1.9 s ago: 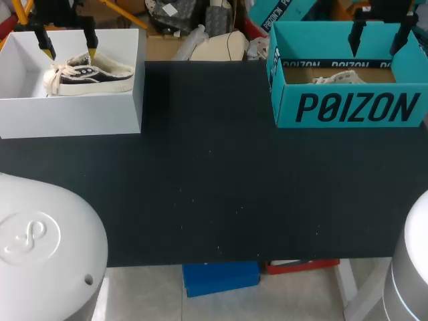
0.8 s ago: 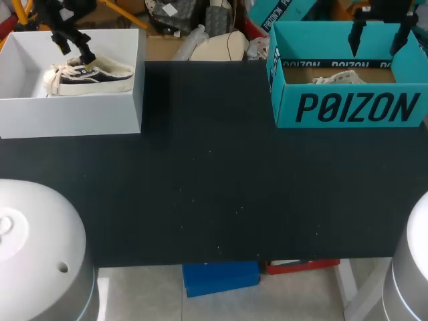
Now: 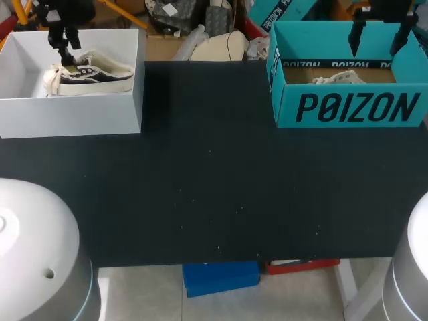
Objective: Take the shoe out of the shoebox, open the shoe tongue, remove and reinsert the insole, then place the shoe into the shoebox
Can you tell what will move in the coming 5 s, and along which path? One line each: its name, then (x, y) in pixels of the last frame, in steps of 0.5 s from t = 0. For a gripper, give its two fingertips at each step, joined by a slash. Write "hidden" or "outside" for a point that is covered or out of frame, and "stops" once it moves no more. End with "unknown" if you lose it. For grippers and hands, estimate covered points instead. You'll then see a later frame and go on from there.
black and white canvas sneaker: (89, 75) (89, 75) (89, 75) (89, 75) (89, 75) (89, 76) (87, 74) (81, 48) (100, 24) (121, 28) (137, 58)
robot's left gripper: (78, 51)/(75, 72) (84, 58)/(82, 76) (87, 61)/(86, 76) (93, 73)/(91, 82) (91, 79)/(90, 87) (92, 82)/(91, 87) (89, 72)/(89, 72) (82, 43)/(82, 43) (98, 13)/(98, 14) (121, 22)/(121, 23) (135, 54)/(135, 55)

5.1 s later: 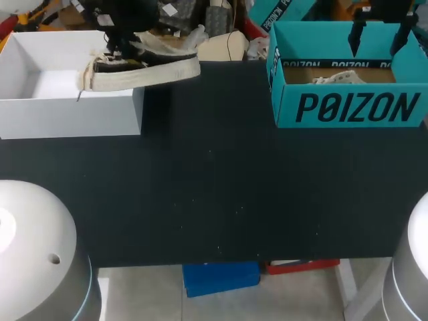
black and white canvas sneaker: (140, 65) (156, 106) (178, 134) (191, 145) (204, 156) (204, 163) (203, 168) stops
robot's left gripper: (140, 60)/(139, 62) (161, 100)/(161, 101) (183, 129)/(183, 130) (201, 140)/(201, 141) (211, 153)/(211, 154) (212, 163)/(211, 164) (209, 175)/(209, 175) (221, 151)/(213, 163) (190, 105)/(173, 127) (173, 106)/(157, 132) (154, 120)/(141, 143)

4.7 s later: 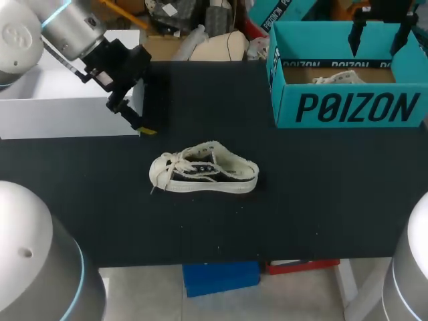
robot's left gripper: (169, 108)/(155, 133) (145, 123)/(132, 148) (141, 123)/(132, 149) (141, 128)/(131, 155) stops
robot's right gripper: (355, 55)/(389, 54) (355, 55)/(389, 54) (355, 55)/(389, 54) (355, 55)/(389, 54) (313, 74)/(344, 67) (282, 121)/(305, 102) (257, 151)/(271, 126) (258, 161)/(263, 132) (247, 162)/(254, 132) (252, 167)/(259, 135) (254, 173)/(260, 142)

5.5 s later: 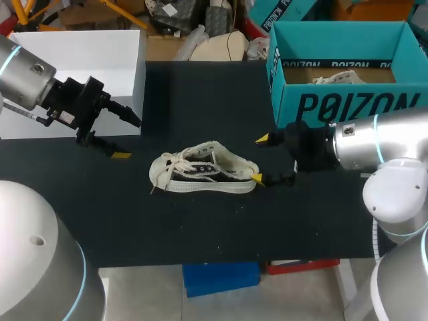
robot's left gripper: (140, 128)/(130, 155) (140, 128)/(130, 155) (140, 128)/(130, 155) (140, 128)/(130, 155) (140, 128)/(130, 155) (140, 128)/(130, 155) (150, 119)/(147, 144) (164, 136)/(163, 162) (165, 132)/(165, 156) (163, 146)/(179, 165) (156, 150)/(184, 162)
robot's right gripper: (250, 177)/(255, 148) (246, 178)/(251, 150) (243, 178)/(248, 151) (238, 185)/(243, 159) (236, 190)/(241, 164) (236, 190)/(239, 168) stops

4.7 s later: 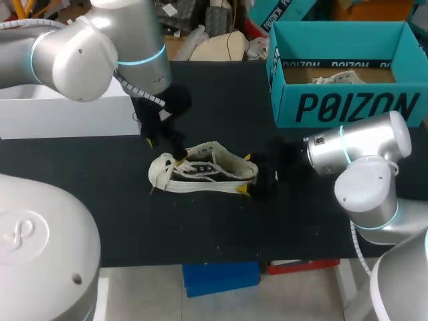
robot's left gripper: (160, 148)/(181, 164) (160, 152)/(192, 160) (172, 146)/(207, 153) (183, 150)/(216, 159) (193, 151)/(224, 163) (194, 159)/(210, 166) (203, 158)/(204, 158) (185, 153)/(185, 153) (165, 161)/(166, 162) (143, 155)/(169, 160) (128, 158)/(162, 161)

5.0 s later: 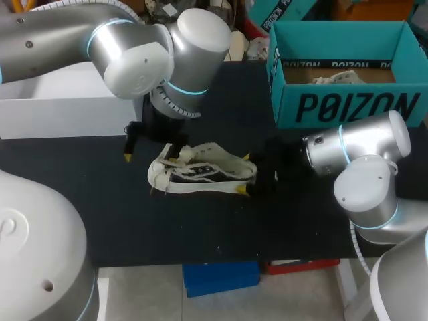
robot's left gripper: (128, 158)/(162, 161) (142, 146)/(173, 152) (184, 147)/(189, 150) (196, 149)/(196, 149) (205, 148)/(205, 148) (212, 152)/(212, 152) (213, 161)/(213, 161) (216, 171)/(216, 171) (216, 183)/(216, 183) (219, 185)/(219, 186) (220, 178)/(218, 186)

